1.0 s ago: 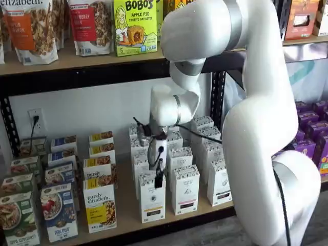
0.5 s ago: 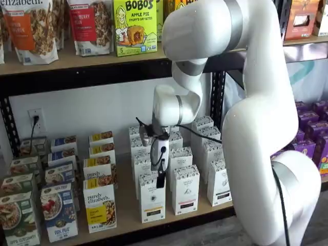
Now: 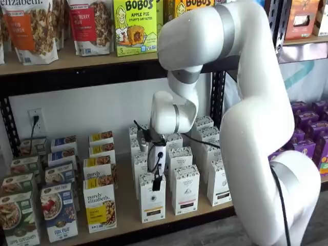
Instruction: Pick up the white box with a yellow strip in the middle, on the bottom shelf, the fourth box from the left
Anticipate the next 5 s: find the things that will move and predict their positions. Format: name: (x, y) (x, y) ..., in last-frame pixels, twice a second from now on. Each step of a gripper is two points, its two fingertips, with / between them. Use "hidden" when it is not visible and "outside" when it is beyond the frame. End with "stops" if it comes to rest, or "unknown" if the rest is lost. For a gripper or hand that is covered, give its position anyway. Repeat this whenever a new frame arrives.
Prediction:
robot gripper: (156, 190)/(154, 179) (154, 188)/(152, 177) (154, 186)/(152, 175) (153, 185)/(152, 175) (154, 188)/(152, 178) (154, 191)/(152, 180) (154, 193)/(152, 183) (154, 194)/(152, 184) (153, 196)/(152, 186) (153, 195)/(152, 188) (153, 195)/(152, 189)

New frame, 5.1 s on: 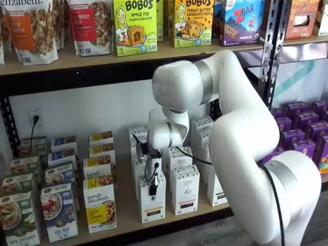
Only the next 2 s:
white box with yellow strip: (152, 197) (153, 200) (158, 203) (162, 206) (165, 208)
robot gripper: (153, 195)/(152, 190) (154, 196)/(153, 191) (159, 198)/(157, 193) (164, 200)/(162, 195) (167, 201)/(165, 196)

